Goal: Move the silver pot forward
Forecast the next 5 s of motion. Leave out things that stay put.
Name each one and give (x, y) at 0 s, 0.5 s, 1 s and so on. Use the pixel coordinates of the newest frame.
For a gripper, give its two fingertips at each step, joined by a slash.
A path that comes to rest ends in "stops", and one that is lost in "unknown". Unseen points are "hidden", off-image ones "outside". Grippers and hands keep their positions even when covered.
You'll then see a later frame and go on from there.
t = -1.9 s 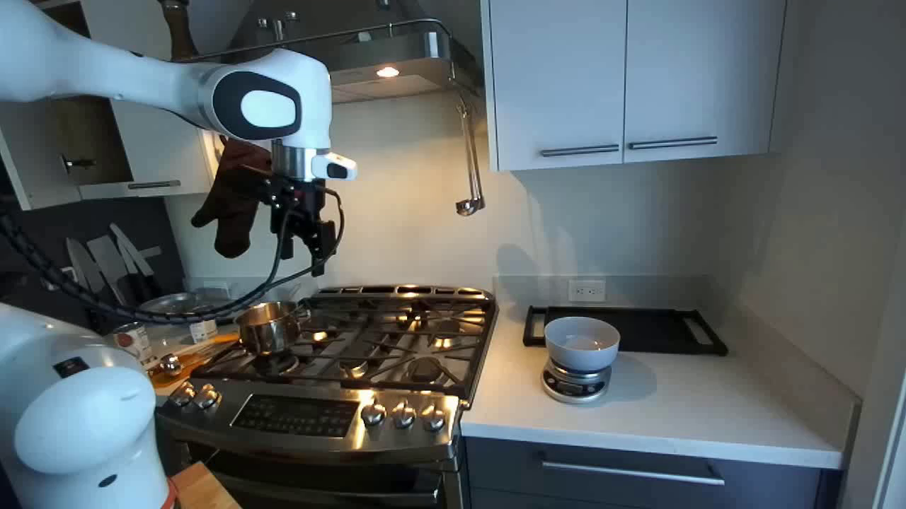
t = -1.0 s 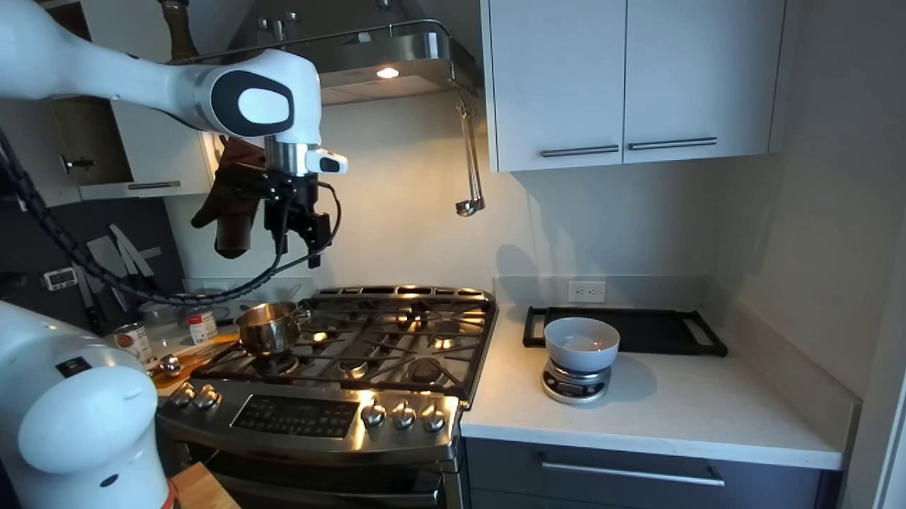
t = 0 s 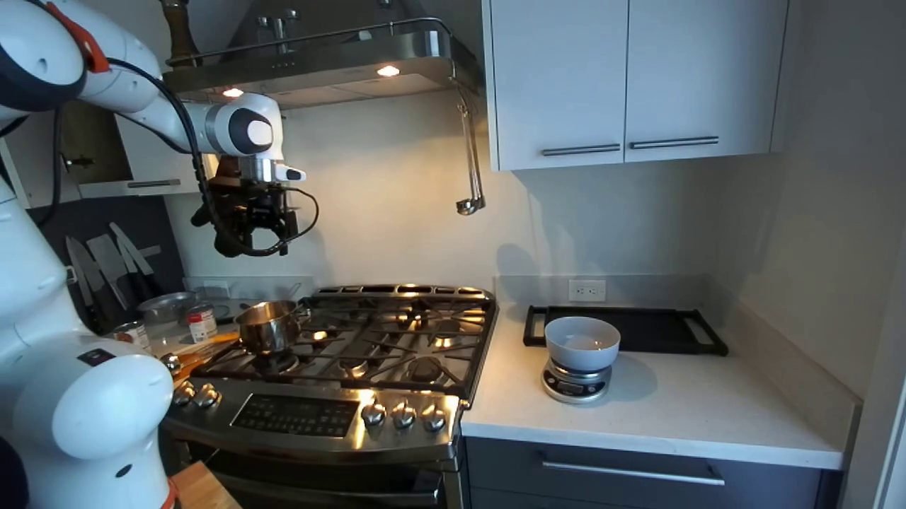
gripper: (284, 255)/(251, 252) (291, 250)/(257, 247) (306, 262)/(274, 257) (304, 272)/(275, 264) (302, 282)/(275, 270) (302, 281)/(276, 268) (303, 293)/(279, 278) (296, 299)/(274, 283) (291, 303)/(272, 286) (284, 301)/(276, 293) (283, 299)/(282, 297)

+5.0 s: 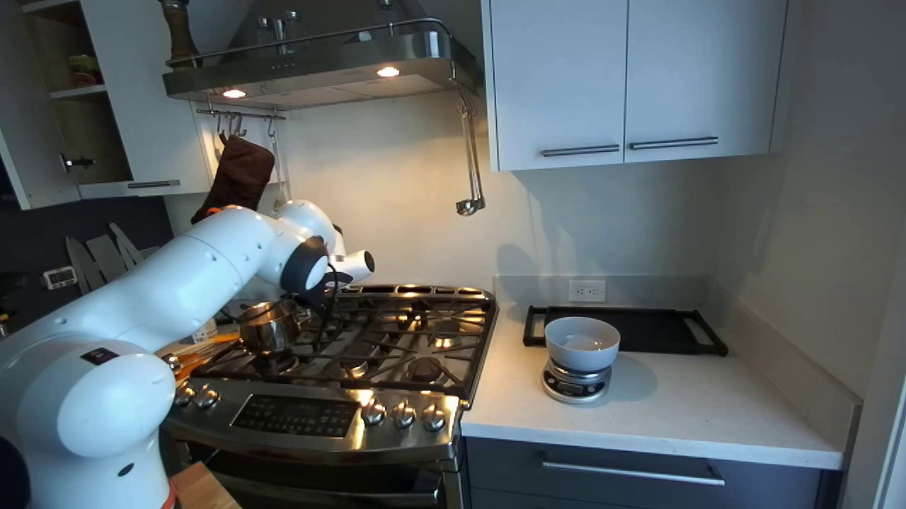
silver pot: (269, 327) (271, 325) (273, 327) (275, 327) (275, 327) (275, 327) (273, 326) (267, 325) (271, 317) (284, 294) (292, 282)
gripper: (283, 299)/(282, 297) (288, 293)/(287, 291) (300, 290)/(298, 287) (307, 294)/(298, 281) (308, 294)/(302, 282) (311, 293)/(305, 281) (309, 293)/(305, 284) (305, 291)/(304, 290) (310, 284)/(310, 282) (331, 266)/(331, 264) (348, 254)/(347, 252)

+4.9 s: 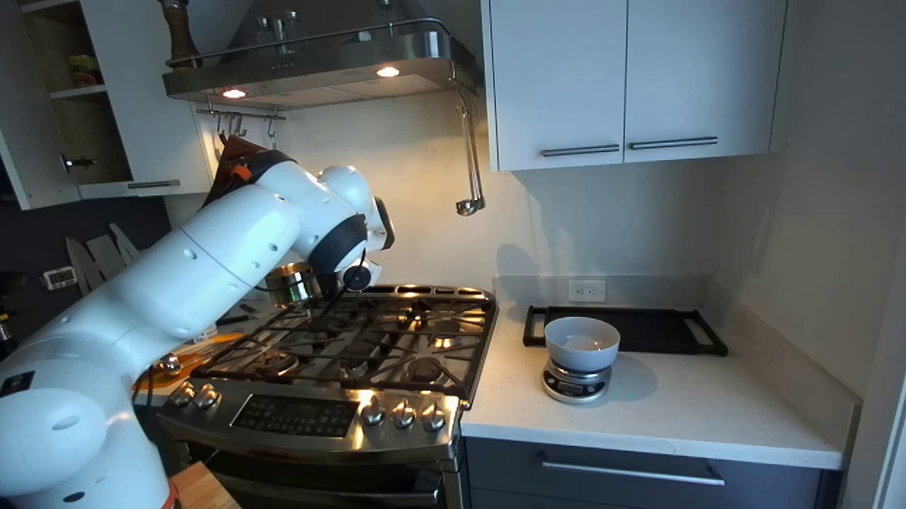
silver pot: (292, 283) (294, 282) (294, 290) (302, 292) (309, 295) (314, 296) (319, 297) (320, 301) (313, 300) stops
gripper: (343, 256)/(343, 254) (346, 252)/(345, 251) (344, 263)/(344, 261) (357, 272)/(356, 270) (357, 270)/(357, 269) (363, 278)/(362, 277) (369, 277)/(369, 276) (367, 278)/(366, 277) (352, 278)/(352, 277) stops

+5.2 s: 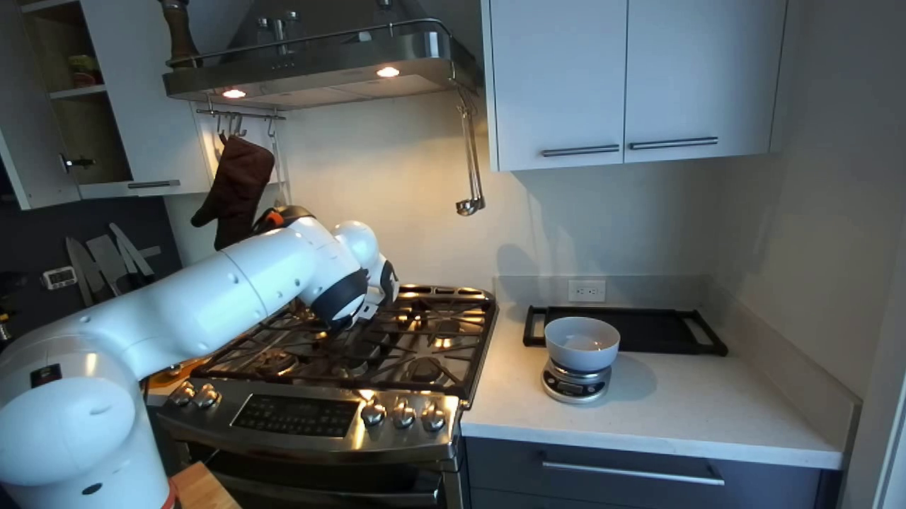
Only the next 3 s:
gripper: (359, 278)/(358, 277) (359, 278)/(356, 269) (360, 288)/(354, 266) (364, 296)/(358, 273) (356, 293)/(347, 269) (329, 292)/(316, 269) (315, 297)/(296, 279)

